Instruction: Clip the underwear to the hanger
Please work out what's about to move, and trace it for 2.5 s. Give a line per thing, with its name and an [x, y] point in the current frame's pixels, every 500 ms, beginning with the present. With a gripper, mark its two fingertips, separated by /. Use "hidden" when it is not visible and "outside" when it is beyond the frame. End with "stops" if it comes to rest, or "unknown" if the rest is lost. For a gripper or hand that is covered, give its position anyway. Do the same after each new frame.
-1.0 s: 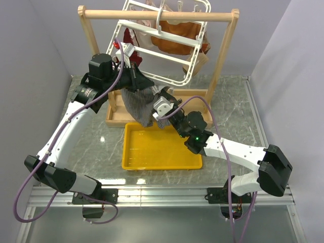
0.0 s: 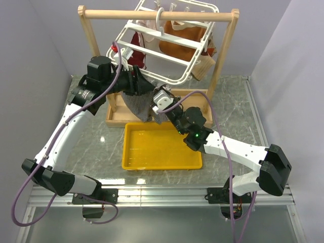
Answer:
grey striped underwear: [144, 102] [140, 97] [144, 98] [157, 104] [167, 103] [169, 100]
dark red underwear: [135, 53] [129, 54] [125, 65] [127, 84] [132, 89] [134, 89]
rust brown underwear: [183, 42] [178, 47] [170, 47] [158, 47] [154, 50] [156, 47]
beige underwear: [204, 64] [201, 68] [196, 62] [188, 54] [185, 51] [188, 49]
pale pink underwear: [149, 31] [147, 38] [141, 42] [125, 52] [118, 61] [121, 59]
robot's left gripper: [147, 86]/[155, 87] [136, 88]/[149, 92] [124, 92]/[138, 99] [110, 94]/[127, 95] [104, 101]/[122, 103] [106, 113]/[123, 115]
robot's right gripper: [157, 84]/[157, 84] [158, 85]/[158, 85] [167, 84]/[168, 84] [177, 91]/[187, 83] [192, 105]/[207, 95] [208, 115]/[224, 110]

